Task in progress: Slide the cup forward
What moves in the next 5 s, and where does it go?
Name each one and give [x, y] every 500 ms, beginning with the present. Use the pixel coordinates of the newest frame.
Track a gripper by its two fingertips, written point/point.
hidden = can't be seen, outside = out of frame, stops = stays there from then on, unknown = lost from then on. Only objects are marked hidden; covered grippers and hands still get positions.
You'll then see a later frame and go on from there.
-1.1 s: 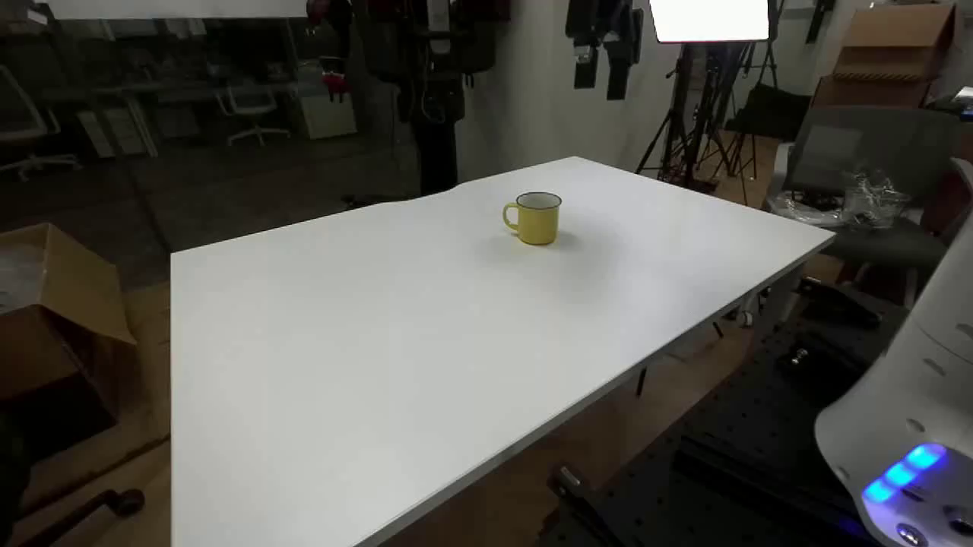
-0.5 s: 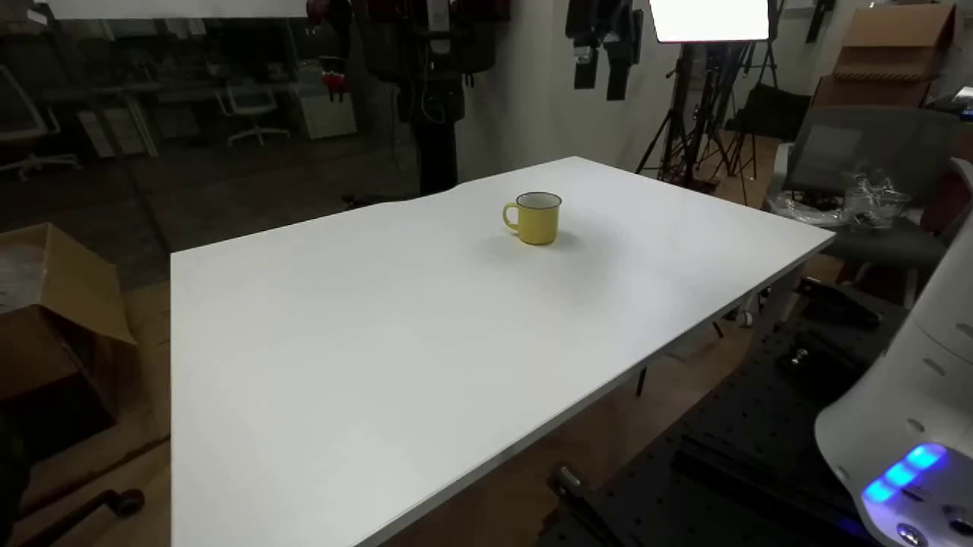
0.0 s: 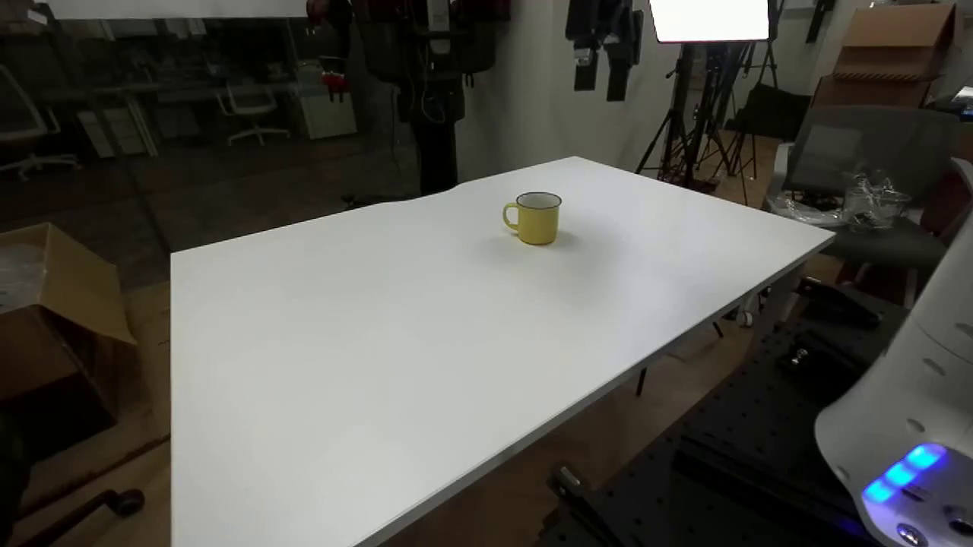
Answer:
gripper: [612, 100]/[584, 91] [588, 88]/[559, 97] [585, 92]/[557, 103] [585, 91]/[557, 103] [582, 90]/[555, 102] [557, 84]/[529, 97] [544, 105]/[517, 114] [545, 129]/[522, 139] [549, 164]/[530, 173] [541, 180]/[524, 190] [538, 198]/[523, 209]

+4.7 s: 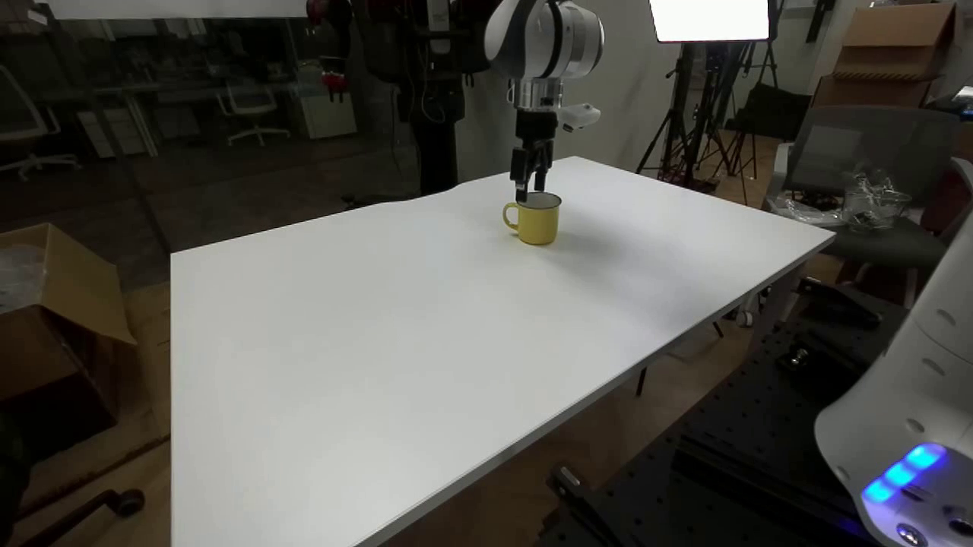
yellow mug: [535, 217] [535, 217] [536, 217] [528, 214] [500, 215] [467, 217] [443, 213] [428, 209] [430, 211] stops
gripper: [538, 190]/[522, 200] [536, 205]/[522, 215] [529, 213]/[522, 219] [524, 214]/[523, 215] [502, 216]/[501, 217] [468, 220]/[467, 221] [442, 220]/[442, 221] [424, 207]/[423, 209] [429, 213]/[428, 215] [435, 217]/[434, 219] [441, 207]/[434, 216]

